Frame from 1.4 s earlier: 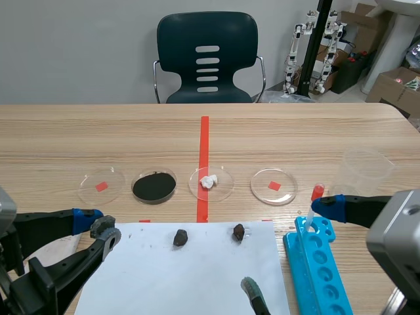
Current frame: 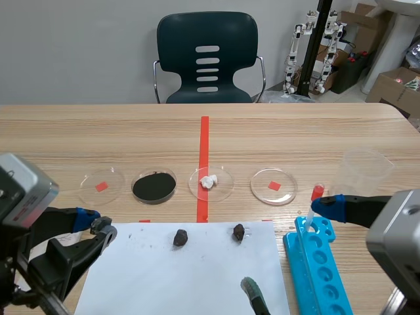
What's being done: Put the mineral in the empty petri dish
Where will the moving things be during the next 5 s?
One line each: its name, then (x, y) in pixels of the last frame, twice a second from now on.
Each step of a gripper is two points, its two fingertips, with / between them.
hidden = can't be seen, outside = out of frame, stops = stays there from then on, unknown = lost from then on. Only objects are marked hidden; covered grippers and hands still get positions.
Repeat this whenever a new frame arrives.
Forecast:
dark gray mineral rock: (100, 226) hidden hidden hidden hidden hidden hidden hidden (99, 180) stops
left gripper: (98, 215)/(113, 230) (97, 198)/(111, 208) (95, 181)/(108, 186) (93, 172)/(107, 175) (92, 175)/(106, 177) (91, 175)/(105, 177) (87, 176)/(107, 178) (80, 174)/(114, 175) (74, 173)/(121, 173) stops

